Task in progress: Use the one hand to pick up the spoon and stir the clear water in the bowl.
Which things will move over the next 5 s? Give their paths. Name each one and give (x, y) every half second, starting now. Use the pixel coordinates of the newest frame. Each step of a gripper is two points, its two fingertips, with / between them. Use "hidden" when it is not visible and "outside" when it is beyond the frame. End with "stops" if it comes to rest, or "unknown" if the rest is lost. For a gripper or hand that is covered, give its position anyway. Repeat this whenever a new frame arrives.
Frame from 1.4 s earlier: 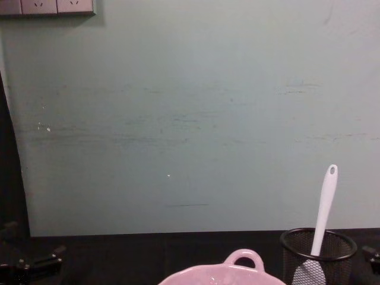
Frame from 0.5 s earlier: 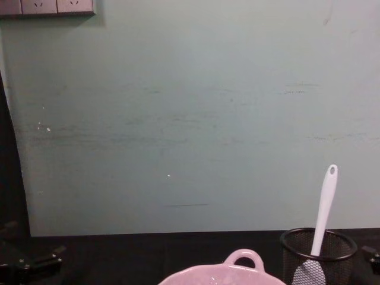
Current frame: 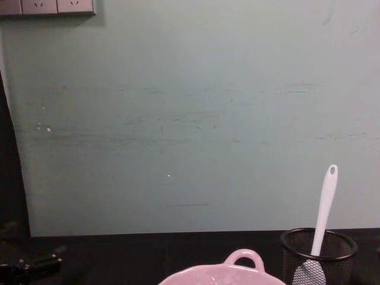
white silicone spatula: (318, 239) (318, 239) (318, 239) (318, 239) (318, 239) (320, 237) (321, 192) (322, 132) (322, 128) (311, 134) (259, 158)
robot's right gripper: outside (355, 221)/outside (313, 182)/(341, 199) (309, 170)/(336, 186) (313, 166)/(331, 179) (321, 174)/(328, 179) (324, 134)/(328, 134) (317, 56)/(321, 56) (318, 59)/(322, 59) (317, 60)/(322, 60) (260, 68)/(265, 68)

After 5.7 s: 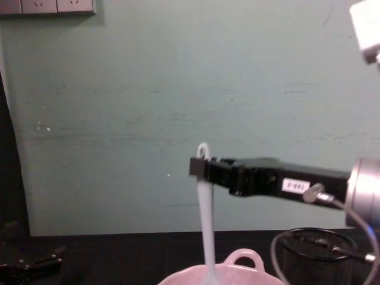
white silicone spatula: (208, 243) (186, 244) (202, 248) (228, 252) (188, 254) (205, 251) (239, 247) (198, 260) (178, 249) (228, 229) (248, 246)
robot's right gripper: (193, 167)/(198, 165) (163, 172)/(168, 172) (207, 159)/(212, 158) (227, 169)/(231, 168) (173, 175)/(178, 174) (179, 169)/(184, 168) (227, 174)/(232, 173) (186, 174)/(191, 174) (165, 171)/(170, 171) (220, 156)/(225, 156) (236, 167)/(241, 167)

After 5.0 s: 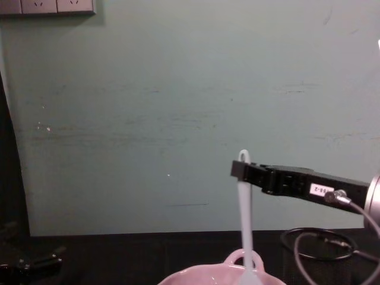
white silicone spatula: (248, 246) (185, 260) (194, 234) (249, 233) (198, 257) (187, 241) (230, 232) (229, 251) (176, 257) (185, 231) (240, 232)
robot's right gripper: (236, 167)/(241, 167) (174, 173)/(179, 173) (185, 161)/(190, 161) (240, 162)/(245, 162) (183, 180)/(188, 179) (168, 165)/(173, 165) (224, 160)/(228, 160) (223, 168)/(228, 168) (161, 176)/(166, 175) (175, 159)/(180, 159) (231, 161)/(236, 161)

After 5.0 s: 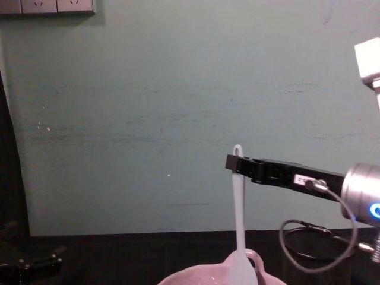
white silicone spatula: (240, 232) (220, 253) (185, 257) (201, 242) (226, 242) (220, 232) (255, 190) (321, 165) (327, 200) (322, 227) (323, 239)
robot's right gripper: (231, 161)/(236, 161) (211, 176)/(216, 175) (159, 175)/(164, 174) (189, 168)/(194, 167) (225, 168)/(230, 168) (191, 167)/(196, 167) (274, 70)/(279, 72) (341, 79)/(345, 81) (329, 131)/(334, 132) (328, 162)/(333, 163) (337, 173)/(341, 176)

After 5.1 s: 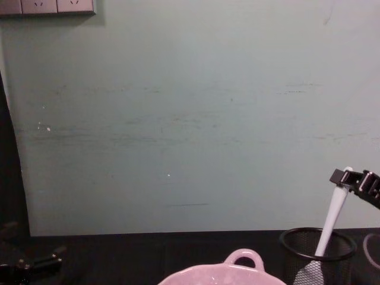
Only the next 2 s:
robot's right gripper: (336, 175)/(342, 179) (339, 181)/(360, 197) (355, 174)/outside outside (353, 224)/outside

